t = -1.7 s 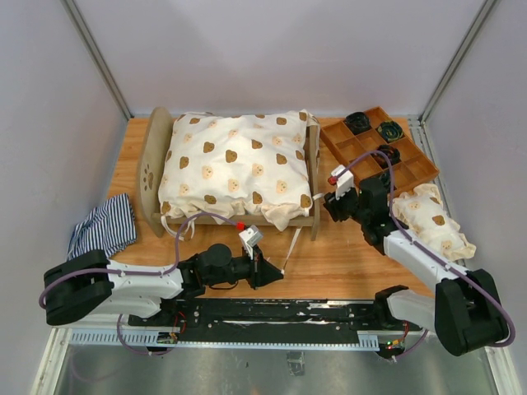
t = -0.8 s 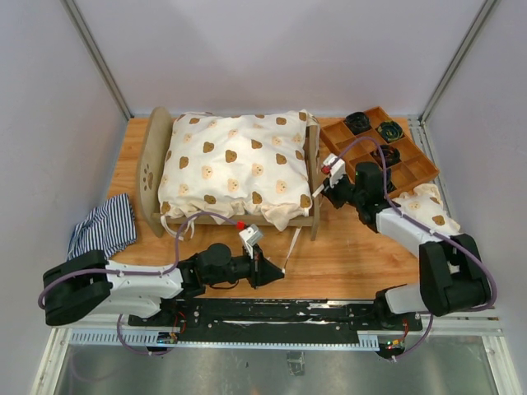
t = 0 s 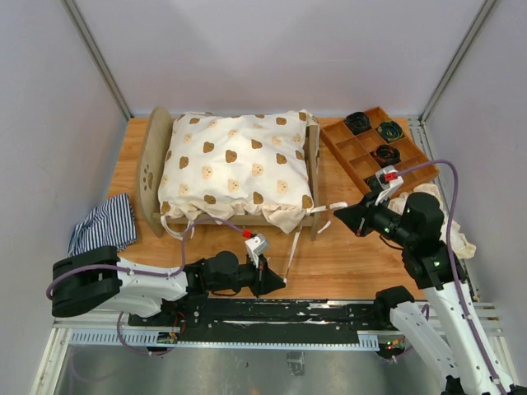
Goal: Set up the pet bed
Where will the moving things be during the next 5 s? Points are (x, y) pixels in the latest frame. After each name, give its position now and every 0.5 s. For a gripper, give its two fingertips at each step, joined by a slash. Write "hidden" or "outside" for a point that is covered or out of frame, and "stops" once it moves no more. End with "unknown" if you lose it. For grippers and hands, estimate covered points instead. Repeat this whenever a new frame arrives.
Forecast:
robot's left gripper: (285, 284)/(285, 284) (293, 283)/(293, 283) (294, 271)/(294, 271) (294, 256)/(294, 256) (289, 249)/(289, 249) (287, 239)/(287, 239) (286, 237)/(286, 237) (285, 239)/(285, 239) (279, 254)/(279, 254) (281, 259)/(281, 259) (281, 250)/(281, 250)
robot's right gripper: (335, 211)/(335, 211) (298, 231)/(299, 231) (298, 238)/(303, 234) (302, 230)/(306, 224) (293, 235)/(299, 222) (295, 247)/(296, 237) (303, 237)/(313, 227) (308, 239)/(310, 237) (294, 226)/(294, 226) (275, 227)/(275, 227) (285, 235)/(297, 226)

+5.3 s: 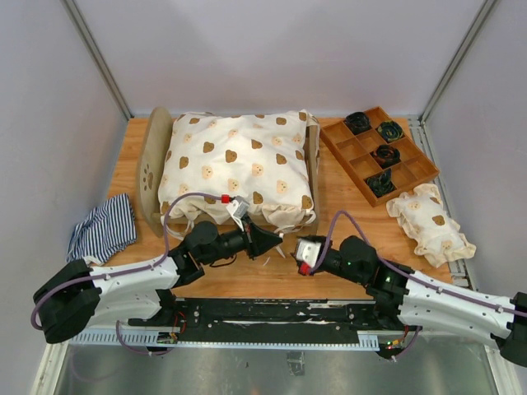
robot's left gripper: (282, 238)/(282, 238) (283, 229)/(283, 229) (282, 229)/(282, 229) (281, 228)/(281, 228) (276, 234)/(276, 234) (270, 246)/(270, 246) (270, 249)/(270, 249) (270, 249)/(270, 249) stops
robot's right gripper: (291, 252)/(295, 237) (291, 258)/(283, 250) (279, 247)/(265, 244) (269, 241)/(268, 241) (283, 247)/(283, 247) (308, 235)/(308, 235) (316, 235)/(316, 235) (314, 232)/(314, 232) (315, 234)/(316, 234) (306, 229)/(306, 229) (306, 223)/(306, 223)

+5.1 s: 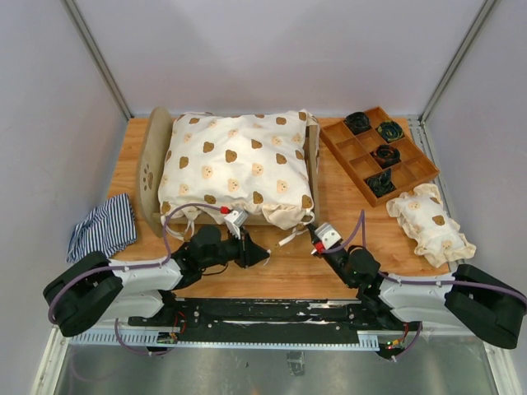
robot's left gripper: (268, 253)/(269, 254) (278, 229)/(284, 233) (282, 210)/(288, 214) (282, 201)/(290, 204) (280, 202)/(288, 206) (275, 207)/(282, 215) (276, 225)/(278, 237) (282, 222)/(282, 234) (285, 220)/(285, 230) (288, 222)/(288, 223) (291, 217)/(291, 217)
robot's right gripper: (306, 223)/(306, 223) (301, 229)/(301, 229) (299, 235)/(300, 235) (306, 226)/(307, 226) (302, 223)/(302, 223) (296, 222)/(296, 222) (291, 224)/(291, 223) (290, 222)/(290, 222) (290, 224)/(290, 224) (291, 224)/(291, 223) (294, 226)/(304, 216)

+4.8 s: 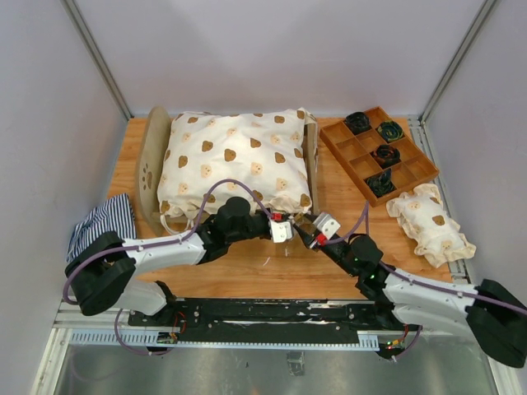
robot's left gripper: (290, 218)/(290, 218) (290, 217)/(290, 217) (290, 215)/(290, 215) (291, 212)/(291, 212) (286, 197)/(286, 197) (277, 181)/(277, 181) (266, 205)/(267, 206) (266, 237)/(266, 237) (253, 224)/(253, 224) (240, 220)/(240, 220) (232, 229)/(232, 229)
robot's right gripper: (292, 223)/(300, 213) (297, 237)/(309, 231) (287, 245)/(301, 241) (284, 243)/(288, 242) (307, 238)/(307, 238) (314, 234)/(314, 234) (316, 233)/(316, 233) (319, 231)/(319, 231) (325, 228)/(325, 228) (326, 222)/(326, 222) (330, 218)/(330, 218)

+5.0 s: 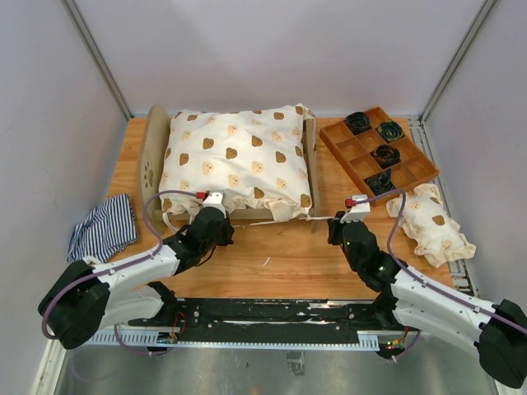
robot's left gripper: (232, 229)/(232, 229) (248, 232)/(255, 234) (223, 207)/(243, 210) (205, 206)/(226, 204) (219, 218)/(237, 217) (220, 214)/(220, 214) (213, 207)/(213, 207) (215, 227)/(228, 226) (211, 214)/(229, 211) (216, 213)/(216, 213) (213, 228)/(213, 228)
robot's right gripper: (330, 218)/(330, 218) (321, 225)/(337, 224) (309, 216)/(322, 214) (273, 215)/(289, 208) (279, 211)/(284, 209) (298, 215)/(299, 215) (301, 216)/(301, 216) (305, 224)/(312, 220) (291, 222)/(302, 216) (300, 212)/(300, 212) (311, 212)/(311, 212)

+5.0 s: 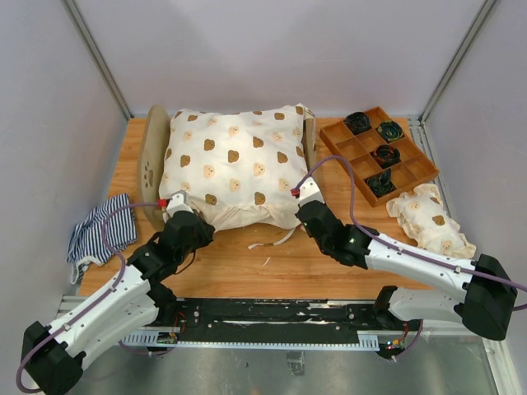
cream bear-print mattress with ties: (236, 168) (237, 168) (237, 168) (237, 168) (237, 168) (238, 168) (249, 167) (261, 166) stops
wooden pet bed frame: (228, 168) (228, 168) (228, 168) (228, 168) (228, 168) (232, 168) (244, 169) (256, 170) stops
robot's left gripper: (212, 227)/(212, 227) (186, 212)/(206, 204) (150, 192)/(177, 181) (145, 182)/(171, 171) (130, 166)/(159, 155) (138, 169)/(158, 162) (157, 173)/(169, 170) (162, 189)/(182, 183) (149, 189)/(174, 182) (166, 191)/(188, 190) (189, 198)/(204, 198)
robot's right gripper: (311, 212)/(311, 212) (301, 233)/(302, 233) (297, 226)/(311, 219) (301, 224)/(316, 217) (301, 226)/(316, 219) (309, 225)/(323, 218) (307, 226)/(319, 219) (261, 224)/(272, 212) (221, 213)/(229, 199) (217, 203)/(217, 203) (234, 173)/(234, 173)

